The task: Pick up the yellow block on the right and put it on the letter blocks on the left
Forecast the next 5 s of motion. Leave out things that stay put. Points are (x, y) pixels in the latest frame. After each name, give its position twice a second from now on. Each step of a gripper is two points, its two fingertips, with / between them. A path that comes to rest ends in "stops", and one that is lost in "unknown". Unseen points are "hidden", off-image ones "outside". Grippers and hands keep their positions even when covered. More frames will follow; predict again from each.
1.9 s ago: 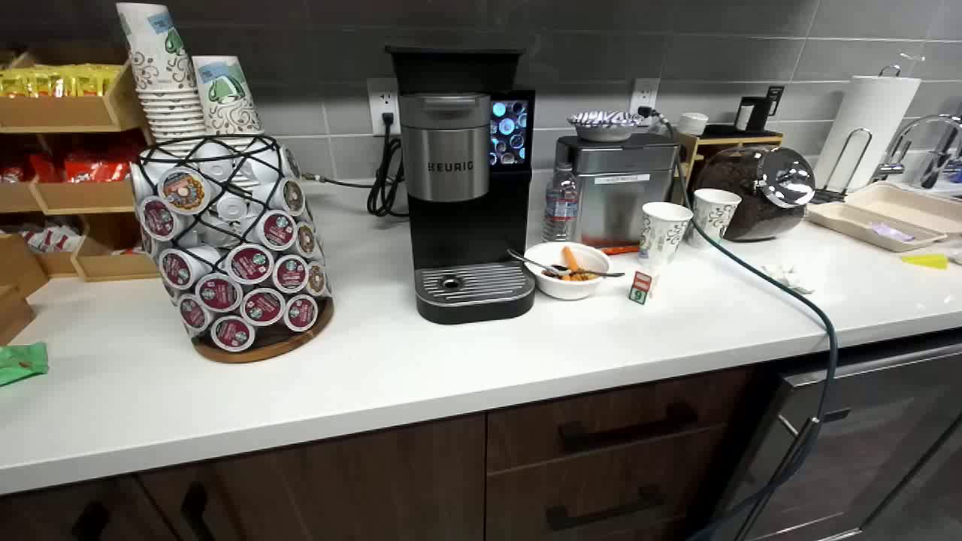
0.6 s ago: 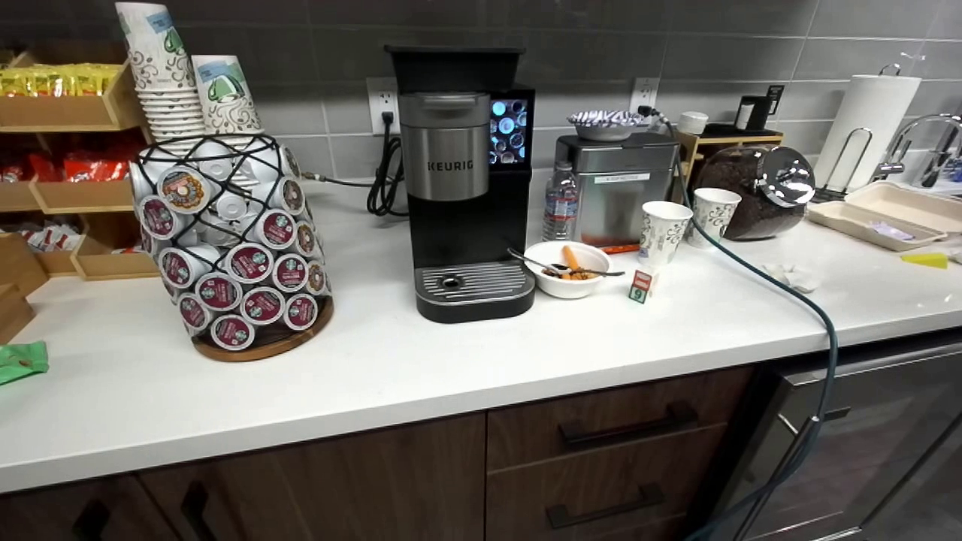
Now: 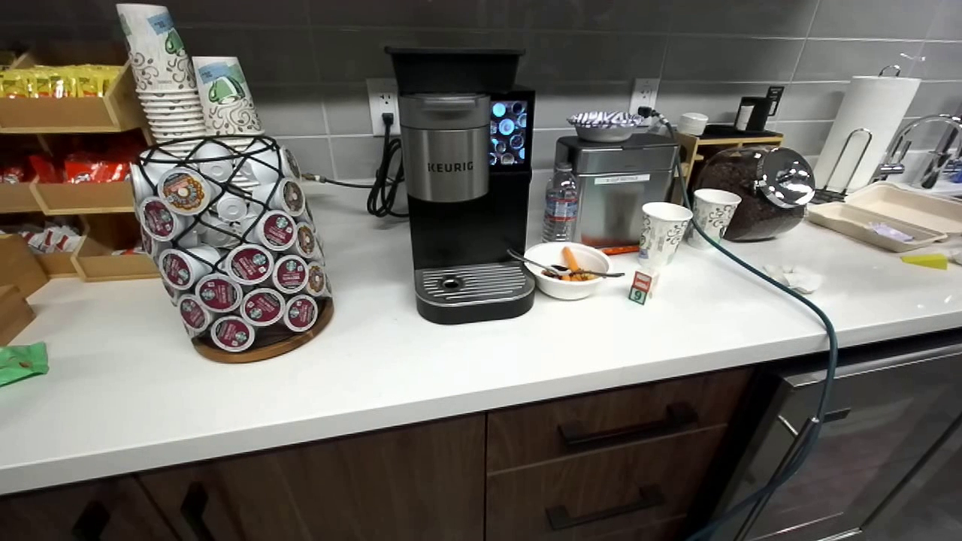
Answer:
gripper: outside outside outside outside outside outside outside (955, 249)/outside (935, 252)/(942, 271) (942, 260)/(945, 269) outside

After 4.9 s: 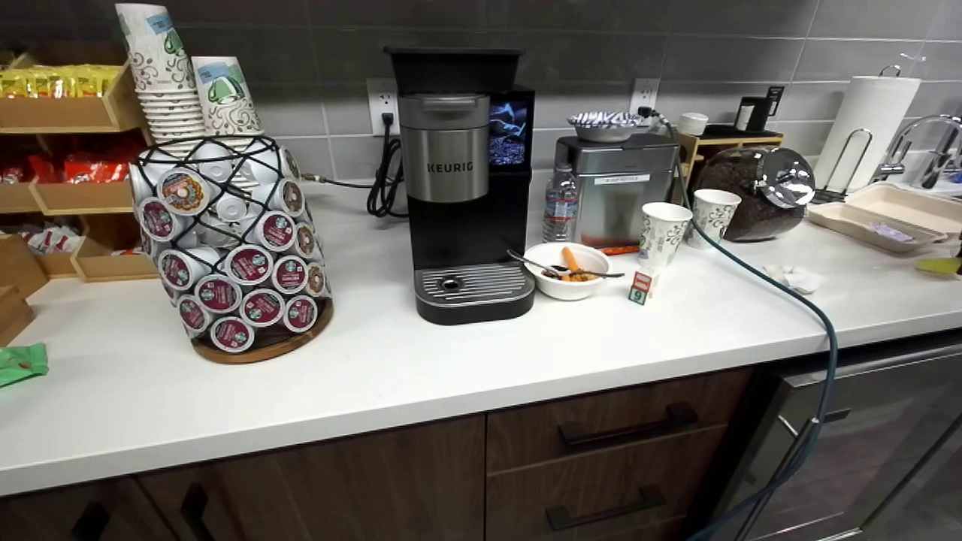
yellow block: (939, 264) (941, 248) (911, 246) (850, 246) (768, 244) (687, 242) (697, 242) (723, 241) (697, 242) (677, 253) (660, 262)
gripper: (960, 266)/outside (956, 250)/outside (909, 246)/(922, 258) (909, 245)/(921, 257) (776, 241)/(791, 256) (681, 234)/(698, 247) (690, 238)/(712, 247) (712, 240)/(735, 245) (689, 239)/(711, 244) (670, 251)/(690, 256) (657, 258)/(677, 263)

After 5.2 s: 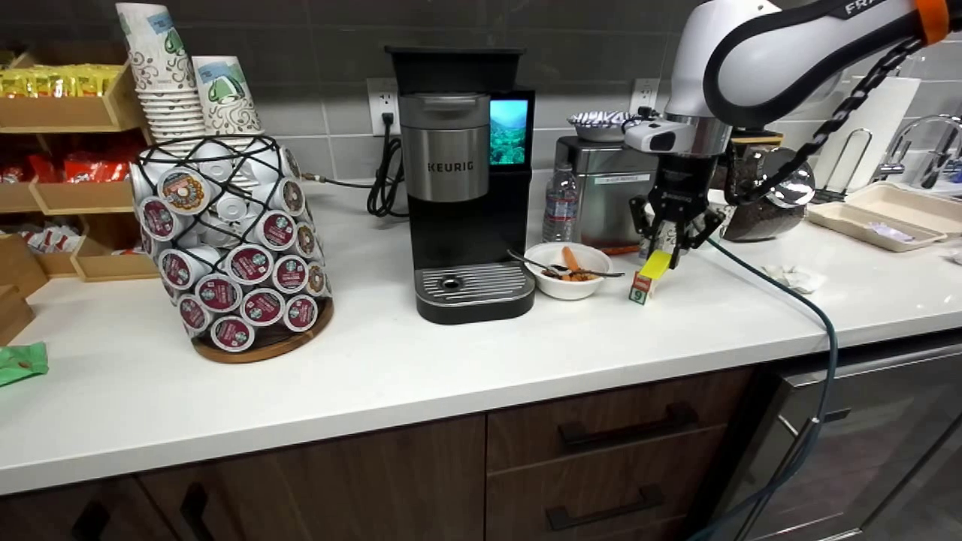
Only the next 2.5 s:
gripper: (653, 259)/(673, 265) (648, 262)/(667, 267) (642, 261)/(661, 267) (644, 261)/(662, 267) (637, 257)/(670, 268) (648, 221)/(702, 238)

